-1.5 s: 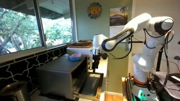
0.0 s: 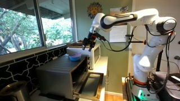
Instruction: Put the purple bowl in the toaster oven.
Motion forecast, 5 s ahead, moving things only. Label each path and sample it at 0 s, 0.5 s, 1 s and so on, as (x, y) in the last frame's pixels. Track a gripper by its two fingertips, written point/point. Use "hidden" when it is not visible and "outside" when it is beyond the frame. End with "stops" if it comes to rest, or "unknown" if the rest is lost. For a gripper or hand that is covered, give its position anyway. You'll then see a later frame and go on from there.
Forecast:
purple bowl: (75, 56) (75, 56) (75, 56) (75, 56) (75, 55) (75, 52) (79, 50) (88, 54) (93, 63) (91, 67) (87, 67)
gripper: (89, 51)/(83, 50) (86, 54)/(79, 52) (84, 53)/(79, 52) (82, 53)/(81, 53) (82, 55)/(81, 55) (80, 50)/(80, 50) (84, 48)/(84, 48) (91, 51)/(91, 51) (97, 61)/(97, 61) (94, 66)/(94, 66) (92, 66)/(92, 66)

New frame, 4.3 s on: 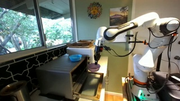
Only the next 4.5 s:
purple bowl: (94, 68) (89, 67) (84, 67) (83, 67) (82, 67) stops
gripper: (96, 65)/(96, 65) (93, 66)/(93, 66) (90, 66)/(89, 66) (88, 67)/(88, 67) (87, 67)/(87, 67) (86, 67)/(85, 67) (89, 68)/(84, 67) (91, 65)/(83, 63) (91, 63)/(85, 61) (95, 61)/(92, 61)

